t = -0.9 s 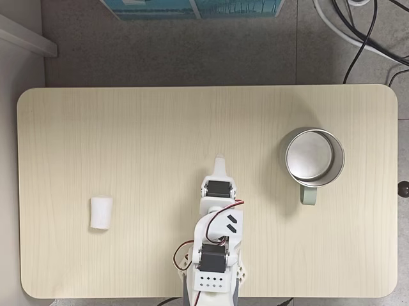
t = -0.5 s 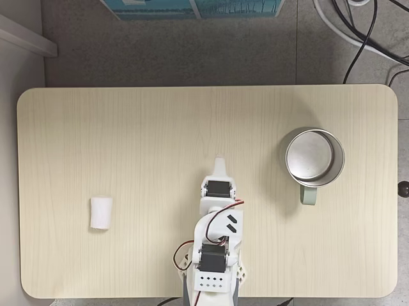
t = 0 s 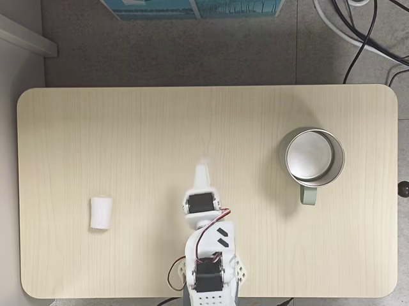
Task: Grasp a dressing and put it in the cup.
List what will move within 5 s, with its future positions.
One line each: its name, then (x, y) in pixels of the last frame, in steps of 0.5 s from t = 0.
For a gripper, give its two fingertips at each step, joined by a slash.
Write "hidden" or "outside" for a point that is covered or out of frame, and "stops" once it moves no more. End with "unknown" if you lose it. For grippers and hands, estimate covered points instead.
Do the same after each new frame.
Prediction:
white dressing roll: (101, 213) (101, 213) hidden (101, 213) (100, 213) (97, 211) (93, 210) (154, 185) (215, 159) (278, 160) (329, 159)
white robot gripper: (201, 160)/(204, 162) (164, 180)/(173, 175) (112, 204)/(133, 209) (88, 209)/(115, 216) (87, 209)/(108, 215) (88, 209)/(104, 214) (86, 208)/(101, 213) (147, 180)/(158, 188) (208, 152)/(215, 163) (274, 152)/(275, 164) (327, 149)/(323, 163)

